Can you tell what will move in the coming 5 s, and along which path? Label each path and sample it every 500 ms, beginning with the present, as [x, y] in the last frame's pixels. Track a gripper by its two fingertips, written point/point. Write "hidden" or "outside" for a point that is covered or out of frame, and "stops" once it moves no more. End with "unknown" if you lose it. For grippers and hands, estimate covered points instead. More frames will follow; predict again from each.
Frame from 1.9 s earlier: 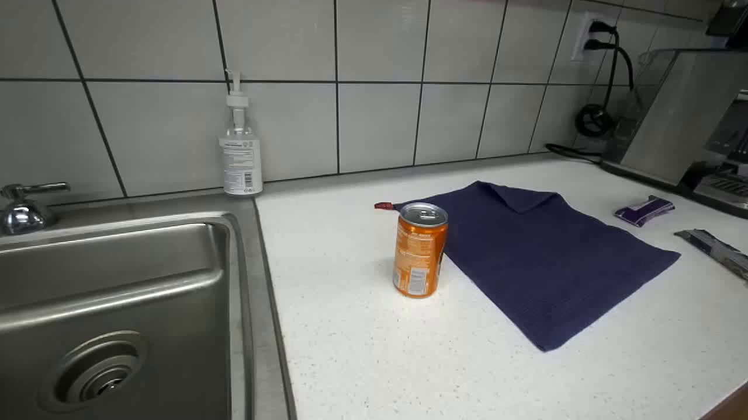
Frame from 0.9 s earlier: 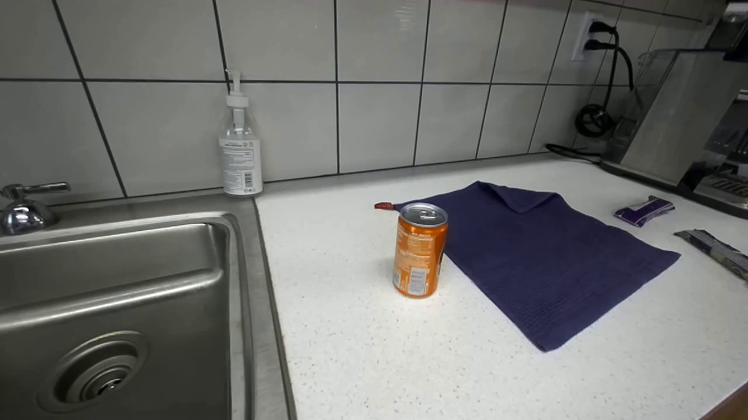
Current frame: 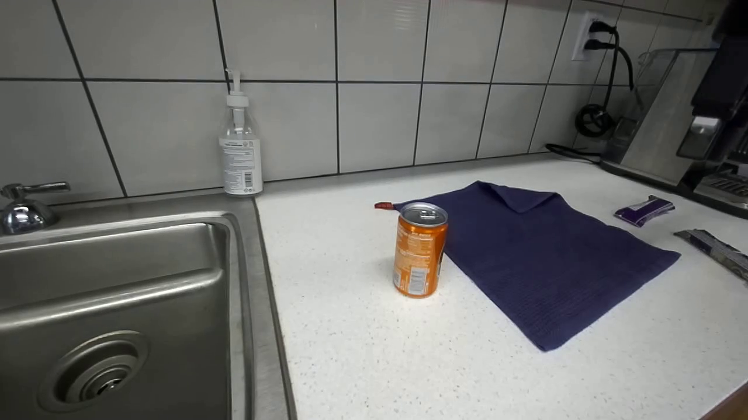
gripper: [704, 159]/[693, 160] [657, 194]/[631, 191] [625, 200]/[591, 193] [602, 200]/[566, 192] [596, 199]/[560, 192] [594, 205]/[557, 196] [579, 208]/[539, 195] [564, 204]/[524, 190] [559, 201]/[520, 186] [552, 201]/[513, 187] [548, 202]/[510, 188]

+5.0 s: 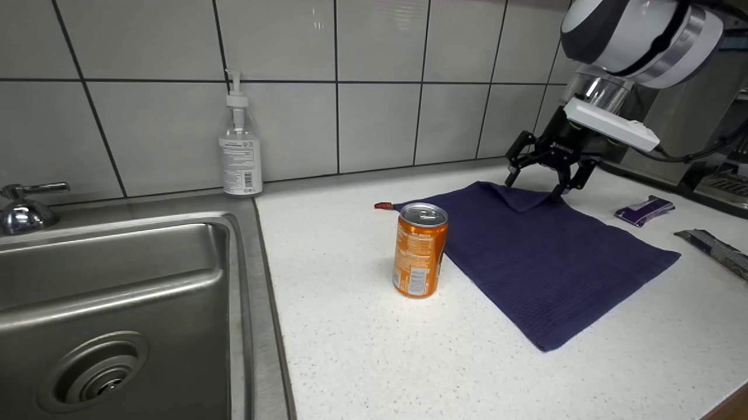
gripper: [548, 202]/[510, 188] [544, 203]/[509, 190] [529, 203]/[518, 198] [526, 200]/[526, 200] [534, 189]/[533, 189] [538, 176]/[537, 175] [543, 175]/[543, 174] [544, 181]/[543, 181] [540, 184]/[540, 184] [543, 178]/[542, 178] [544, 185]/[543, 184]

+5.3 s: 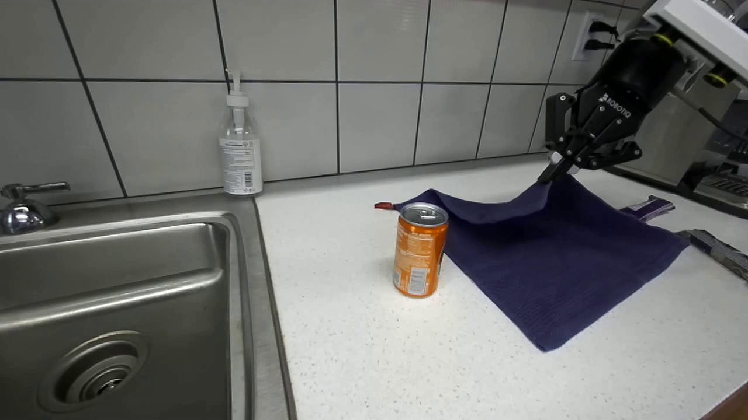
dark purple cloth towel: [548, 253] [547, 257] [546, 261] [546, 264] [546, 267] [547, 270] [550, 274] stops
gripper: [546, 186]/[545, 186] [558, 206]/[557, 205] [569, 224]/[568, 223] [581, 240]/[580, 239] [584, 265]/[583, 264] [595, 285]/[594, 284] [604, 300]/[602, 299] [619, 318]/[588, 303] [642, 317]/[571, 282] [645, 306]/[572, 271] [651, 265]/[587, 237]

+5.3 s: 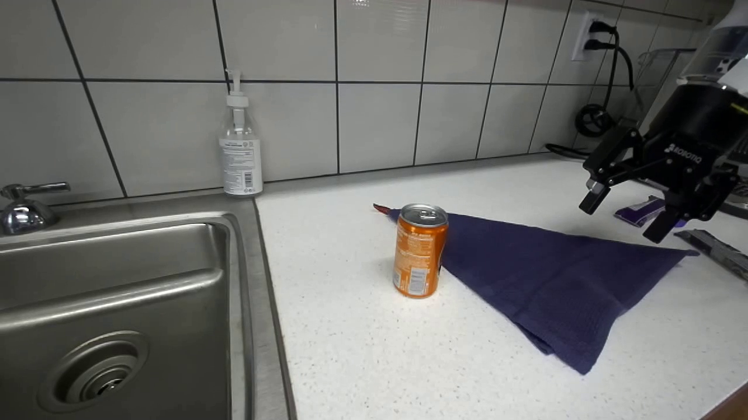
gripper: [647, 238]/[589, 215] [646, 239]/[588, 216] [638, 232]/[582, 210] [588, 198]/[547, 183] [542, 186]/[511, 176] [504, 180]/[478, 173] [469, 184]/[447, 182] [440, 186]/[419, 188] [422, 194]/[401, 202] [422, 193]/[405, 209] [423, 192]/[407, 209]

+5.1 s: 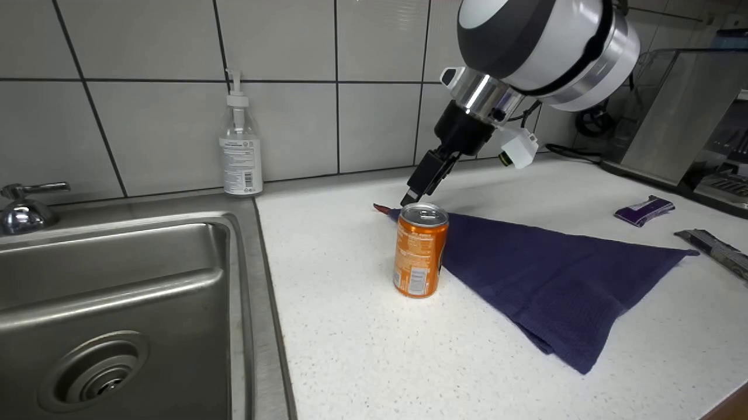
gripper: [423, 192]/[407, 209] [427, 202]/[411, 218] [431, 198]/[418, 217] [430, 201]/[417, 223] [432, 204]/[418, 226] [430, 204]/[414, 226] [425, 207]/[406, 229] [421, 208]/[400, 228] [415, 215]/[400, 228] [407, 218]/[405, 220] [407, 215]/[406, 216]

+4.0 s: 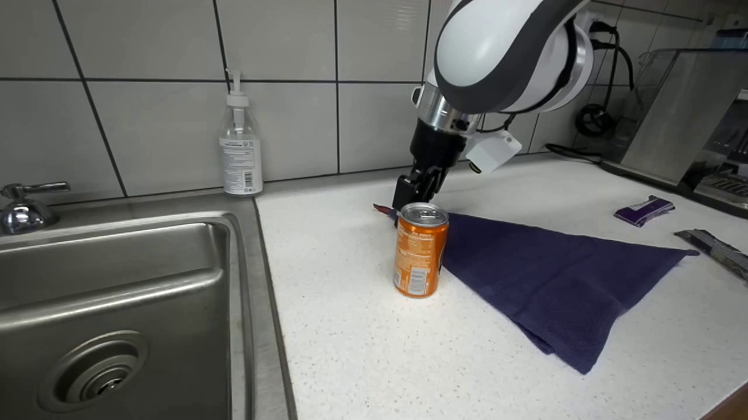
dark purple cloth towel: [553, 279] [552, 276] [550, 272] [550, 269] [552, 268] [555, 268] [558, 268] [563, 268] [568, 267] [573, 266] [578, 260]
gripper: [415, 215]/[400, 228] [407, 218]/[405, 220] [407, 215]/[406, 216] [415, 201]/[415, 202] [424, 193]/[423, 194] [438, 188]/[437, 188] [462, 183]/[462, 184] [494, 192]/[494, 193] [515, 184]/[515, 185] [537, 183]/[537, 183] [549, 167]/[549, 168]

